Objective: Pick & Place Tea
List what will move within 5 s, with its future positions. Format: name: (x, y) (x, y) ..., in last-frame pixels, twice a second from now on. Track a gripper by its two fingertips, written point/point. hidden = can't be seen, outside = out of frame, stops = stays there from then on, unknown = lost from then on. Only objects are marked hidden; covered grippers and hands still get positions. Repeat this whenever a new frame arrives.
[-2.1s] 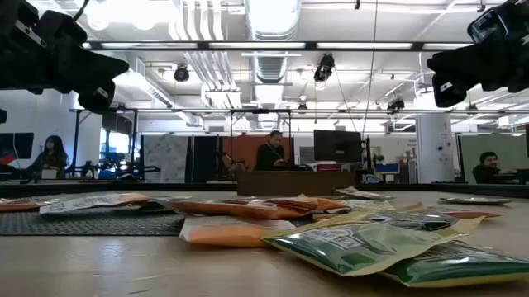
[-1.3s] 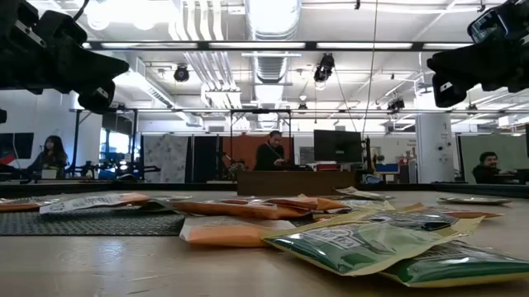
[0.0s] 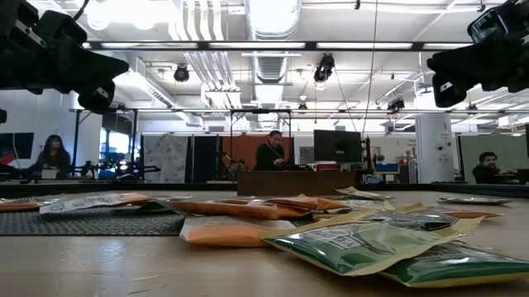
robot's left gripper: (127, 76)/(127, 75) (127, 76)/(127, 75) (127, 76)/(127, 75) (127, 76)/(127, 75) (127, 76)/(127, 76) (129, 66)/(129, 65) (143, 64)/(143, 63) (152, 60)/(152, 50) (204, 59)/(206, 46) (269, 82)/(273, 74) (304, 122)/(304, 122)
robot's right gripper: (433, 60)/(429, 63) (433, 60)/(429, 63) (430, 49)/(427, 53) (408, 56)/(407, 61) (399, 83)/(400, 94) (386, 96)/(389, 104) (409, 124)/(418, 130) (406, 143)/(424, 153) (398, 155)/(420, 166) (403, 180)/(410, 182) (398, 199)/(398, 199)

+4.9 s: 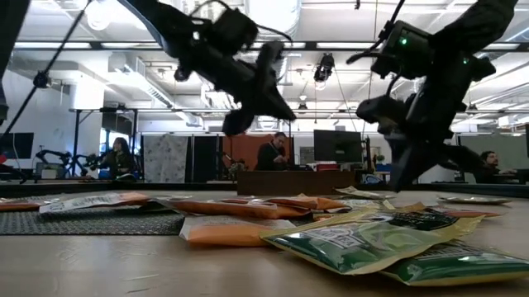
yellow tea packet: (364, 194) (364, 194) (364, 194) (358, 191) (357, 191) (356, 191) (348, 194) (342, 193) (342, 192) (341, 191) (333, 191)
robot's left gripper: (296, 119)/(296, 118) (323, 146)/(324, 145) (326, 159)/(332, 151) (329, 180)/(335, 173) (334, 175)/(340, 168) (334, 176)/(340, 169) (326, 186)/(333, 180) (327, 169)/(334, 163) (324, 180)/(332, 174) (311, 185)/(319, 180) (315, 185)/(322, 179)
robot's right gripper: (394, 193)/(394, 193) (397, 203)/(397, 203) (389, 185)/(389, 185) (387, 201)/(387, 201) (387, 203)/(387, 203) (385, 202)/(385, 202) (376, 201)/(376, 201) (368, 189)/(368, 189) (372, 198)/(372, 198) (368, 199)/(368, 199) (360, 201)/(360, 201)

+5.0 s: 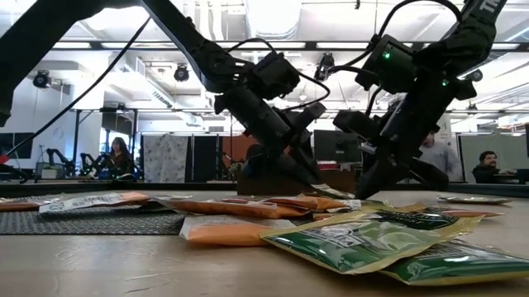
yellow tea packet: (333, 191) (332, 191) (335, 189) (338, 186) (327, 141) (285, 137) (292, 158) (293, 174) (296, 165) (294, 170) (293, 172)
robot's left gripper: (315, 185)/(322, 179) (321, 192)/(328, 186) (325, 177)/(329, 173) (326, 175)/(326, 175) (316, 123)/(316, 123) (285, 124)/(285, 124) (291, 146)/(291, 146) (292, 163)/(292, 163) (295, 154)/(295, 154) (291, 155)/(291, 156) (304, 116)/(306, 115)
robot's right gripper: (360, 201)/(360, 201) (360, 202)/(360, 202) (361, 202)/(361, 202) (359, 191)/(359, 191) (386, 151)/(386, 151) (393, 146)/(393, 146) (393, 158)/(393, 158) stops

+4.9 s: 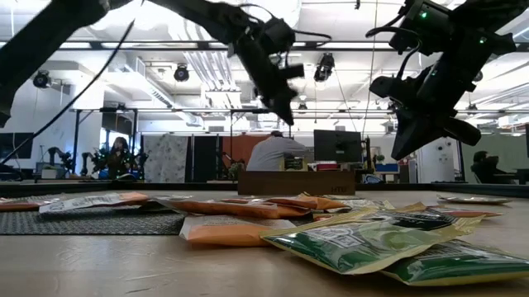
yellow tea packet: (333, 197) (333, 197) (333, 197) (331, 196) (318, 196) (317, 185) (316, 175) (309, 156) (292, 137) (293, 141) (293, 112)
robot's left gripper: (294, 123)/(295, 124) (318, 142)/(320, 140) (297, 184)/(303, 180) (303, 185)/(308, 179) (289, 195)/(295, 190) (299, 190)/(305, 184) (306, 184)/(307, 183) (293, 140)/(293, 140) (283, 132)/(283, 132) (288, 146)/(288, 146) (282, 90)/(282, 90)
robot's right gripper: (394, 159)/(394, 159) (381, 183)/(384, 184) (360, 195)/(368, 200) (352, 193)/(357, 196) (345, 205)/(350, 208) (346, 205)/(351, 208) (343, 202)/(348, 206) (348, 158)/(352, 161) (374, 143)/(378, 145) (374, 152)/(378, 155) (327, 93)/(329, 95)

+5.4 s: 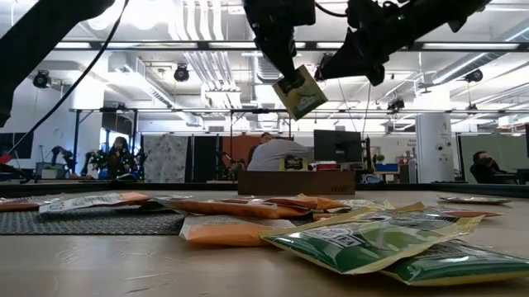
yellow tea packet: (300, 92) (309, 88) (315, 85) (316, 85) (310, 88) (300, 98) (295, 125) (292, 157) (289, 164) (291, 166) (292, 172)
robot's left gripper: (292, 81)/(292, 81) (301, 77)/(301, 77) (311, 72)/(311, 72) (314, 69)/(314, 69) (313, 71)/(313, 71) (300, 83)/(300, 83) (293, 131)/(293, 131) (296, 149)/(296, 149) (289, 155)/(289, 155) (294, 156)/(294, 156) (298, 151)/(298, 153)
robot's right gripper: (321, 74)/(322, 77) (321, 75)/(322, 77) (325, 83)/(326, 84) (320, 90)/(320, 90) (314, 96)/(314, 96) (326, 98)/(330, 103) (342, 105)/(347, 111) (343, 105)/(347, 111) stops

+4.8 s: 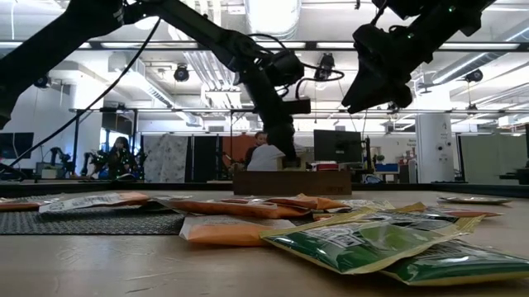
yellow tea packet: (474, 200) (474, 200) (474, 200) (474, 200) (441, 196) (422, 195) (410, 196) (406, 196) (406, 194) (402, 192) (399, 190)
robot's left gripper: (294, 156)/(295, 158) (293, 139)/(294, 141) (297, 93)/(298, 91) (295, 111)/(296, 108) (295, 112)/(297, 109) (324, 145)/(328, 139) (373, 176)/(377, 170) (375, 187)/(380, 181) (377, 191)/(382, 185) (384, 187)/(389, 181) (386, 184)/(389, 181)
robot's right gripper: (344, 107)/(348, 112) (346, 109)/(351, 115) (429, 156)/(436, 159) (493, 185)/(507, 187) (454, 198)/(469, 203) (425, 194)/(438, 202) (420, 191)/(432, 198) (417, 190)/(428, 197) (416, 193)/(428, 201) (414, 192)/(426, 200) (407, 187)/(419, 196)

